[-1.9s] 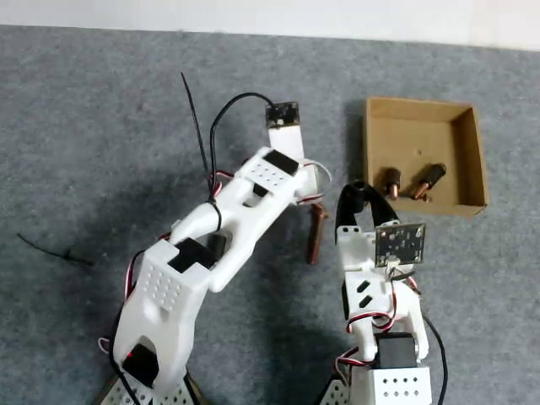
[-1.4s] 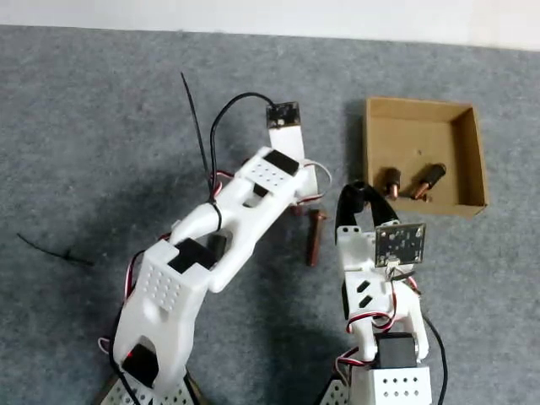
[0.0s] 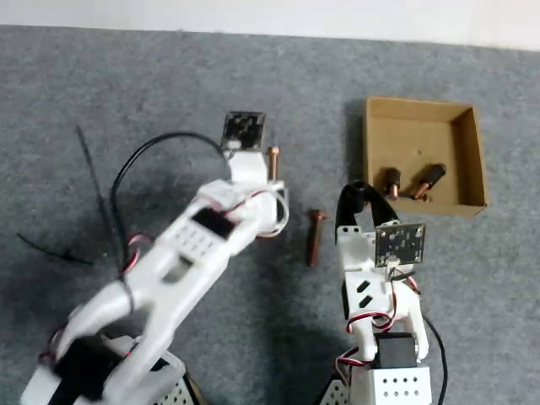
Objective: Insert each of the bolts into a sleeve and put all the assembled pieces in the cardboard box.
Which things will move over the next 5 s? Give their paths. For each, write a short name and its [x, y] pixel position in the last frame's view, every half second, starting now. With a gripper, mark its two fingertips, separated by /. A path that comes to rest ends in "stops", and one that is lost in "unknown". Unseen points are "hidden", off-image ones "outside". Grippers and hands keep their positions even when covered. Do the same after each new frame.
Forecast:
copper bolt: [273, 173] [270, 152] [265, 147] [256, 155] [241, 161] [237, 166] [247, 172] [251, 175] stops
black sleeve: [358, 196] [332, 198] [316, 205] [316, 205] [316, 205] [316, 204] [303, 208] [281, 217] [278, 219] [274, 220] [268, 223]
left gripper: [267, 185]/[279, 186] [265, 160]/[279, 160] [266, 159]/[281, 158] [257, 165]/[275, 166] [243, 169]/[262, 170] [239, 174]/[258, 174] [248, 179]/[265, 180] [252, 183]/[270, 184] stops
right gripper: [348, 187]/[366, 186] [322, 192]/[342, 188] [306, 198]/[325, 193] [306, 198]/[325, 193] [306, 198]/[325, 193] [306, 198]/[325, 193] [292, 201]/[310, 196] [269, 210]/[286, 203] [266, 212]/[283, 204] [263, 215]/[279, 206] [257, 218]/[274, 208]

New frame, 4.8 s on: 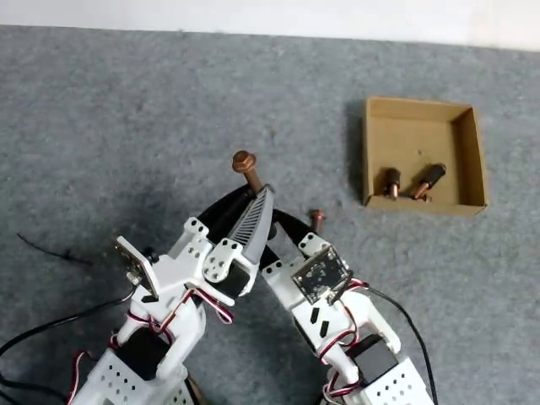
copper bolt: [252, 177] [251, 177] [251, 178] [255, 180] [261, 187] [267, 209] [281, 212] [320, 188] [359, 163] [386, 151] [394, 158]
black sleeve: [267, 224] [269, 220] [270, 216] [272, 214] [273, 213] [273, 214] [283, 213] [321, 188] [359, 164] [381, 149] hidden
left gripper: [252, 185]/[269, 186] [251, 184]/[268, 185] [250, 184]/[267, 185] [253, 187]/[270, 188] [255, 188]/[278, 193] [251, 184]/[296, 199] [237, 180]/[276, 185] [227, 175]/[253, 180] [216, 170]/[230, 174] [210, 167]/[216, 170] [210, 167]/[216, 170]
right gripper: [256, 220]/[273, 210] [257, 215]/[274, 205] [259, 211]/[276, 201] [262, 209]/[279, 200] [262, 208]/[280, 200] [259, 209]/[279, 199] [272, 206]/[291, 199] [309, 182]/[329, 179] [347, 157]/[366, 158] [376, 148]/[393, 148] [392, 163]/[403, 154]

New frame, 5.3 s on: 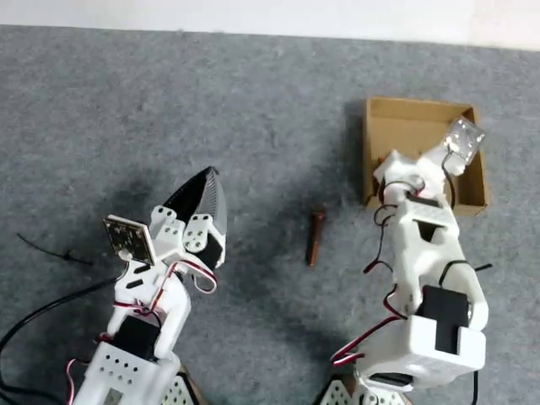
left gripper: [210, 167]/[216, 170] [210, 167]/[216, 170] [193, 163]/[198, 165] [163, 157]/[168, 160] [78, 185]/[83, 189] [57, 194]/[63, 199] [56, 196]/[62, 201] stops
right gripper: [402, 171]/[408, 157] [363, 175]/[386, 163] [295, 183]/[325, 176] [281, 187]/[312, 182] [281, 187]/[311, 182] [255, 207]/[285, 200] [223, 231]/[251, 221] [202, 247]/[230, 236] [208, 246]/[236, 238] [221, 242]/[250, 236] [215, 247]/[243, 239]

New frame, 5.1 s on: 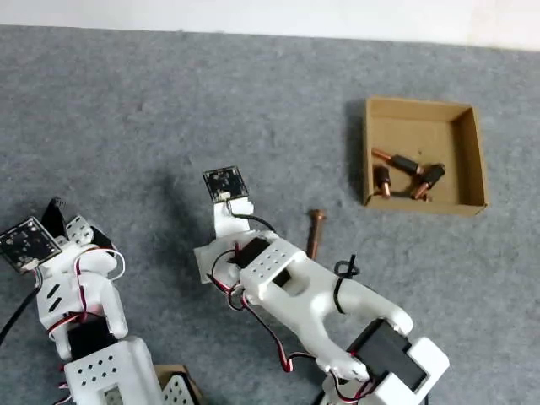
black sleeve: hidden hidden hidden hidden hidden hidden hidden [308, 202] [333, 204] [362, 193] [373, 198]
left gripper: [55, 197]/[61, 202] [57, 197]/[62, 202] [57, 197]/[62, 202] [57, 197]/[62, 202] [57, 197]/[62, 202] [57, 197]/[62, 202] [57, 197]/[62, 202] [61, 196]/[67, 201] [81, 192]/[87, 196] [95, 192]/[100, 196] [129, 195]/[134, 199]
right gripper: [213, 248]/[241, 240] [219, 243]/[247, 237] [208, 247]/[235, 243] [207, 250]/[225, 248] [227, 234]/[246, 232] [248, 218]/[267, 216] [270, 204]/[289, 201] [298, 199]/[318, 198] [323, 200]/[343, 199] [352, 187]/[372, 187] [364, 192]/[382, 192]

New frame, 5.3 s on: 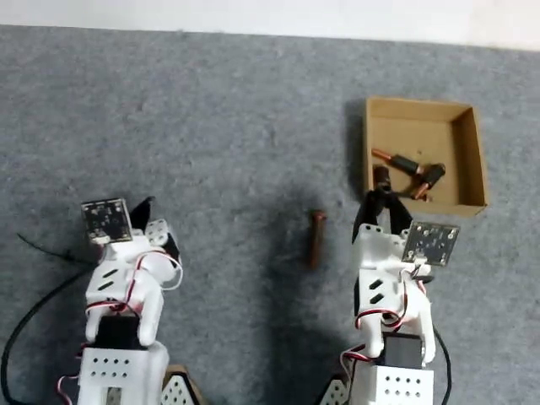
copper bolt: [316, 239] [316, 239] [316, 239] [316, 239] [316, 239] [316, 239] hidden [265, 221] [252, 207] [230, 184] [208, 162]
black sleeve: [379, 201] [392, 201] [411, 202] [413, 202] [420, 202] [421, 202] [421, 202] [421, 202] [396, 199] [353, 194] [311, 189]
left gripper: [149, 197]/[154, 200] [182, 208]/[187, 210] [238, 220]/[247, 224] [284, 225]/[305, 231] [297, 233]/[331, 238] [303, 237]/[333, 243] [305, 237]/[323, 242] [278, 232]/[289, 234] [247, 214]/[259, 216] [226, 192]/[240, 193] [206, 170]/[221, 169]
right gripper: [370, 194]/[389, 194] [383, 194]/[401, 196] [401, 195]/[419, 199] [403, 195]/[422, 199] [410, 195]/[428, 200] [411, 195]/[429, 200] [411, 195]/[429, 200] [411, 195]/[429, 200] [386, 193]/[404, 195] [343, 190]/[362, 188] [301, 187]/[320, 180]

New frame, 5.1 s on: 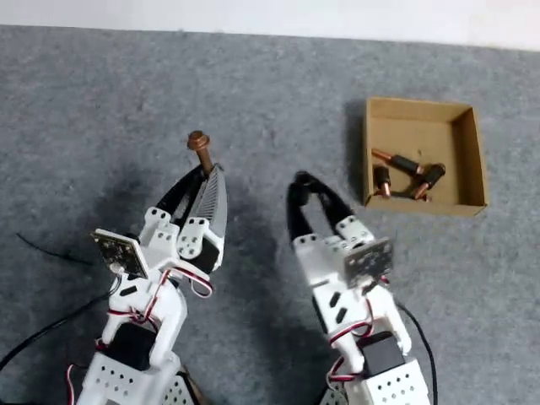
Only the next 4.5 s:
copper bolt: [203, 157] [220, 163] [237, 169] [250, 173] [246, 172] stops
black sleeve: [302, 188] [288, 200] [273, 212] [262, 221] [262, 221] [262, 221] [262, 221] [263, 220] [260, 222] [257, 224]
left gripper: [202, 165]/[218, 165] [218, 172]/[234, 171] [234, 178]/[250, 178] [246, 183]/[262, 184] [242, 181]/[259, 182] stops
right gripper: [293, 186]/[311, 179] [277, 197]/[296, 189] [262, 208]/[280, 199] [250, 217]/[267, 207] [250, 217]/[267, 207] [250, 217]/[267, 207] [250, 217]/[267, 207] [251, 215]/[268, 205] [248, 218]/[265, 208] [246, 220]/[262, 211]

